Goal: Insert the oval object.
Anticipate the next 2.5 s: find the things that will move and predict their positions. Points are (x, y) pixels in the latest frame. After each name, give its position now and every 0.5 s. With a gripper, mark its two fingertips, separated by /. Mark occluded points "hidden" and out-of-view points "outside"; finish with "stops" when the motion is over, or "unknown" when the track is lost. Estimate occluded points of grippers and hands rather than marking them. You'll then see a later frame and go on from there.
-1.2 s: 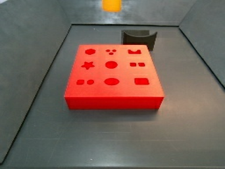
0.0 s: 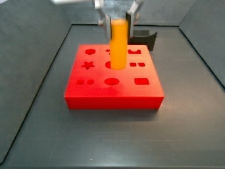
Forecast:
orange oval peg: (119, 44) (116, 62) (110, 65) (113, 69) (110, 76) (109, 82)
robot gripper: (109, 40)/(130, 37) (107, 59)/(126, 56) (101, 62)/(120, 59) (105, 67)/(123, 64) (102, 72)/(119, 69) (101, 78)/(118, 76)

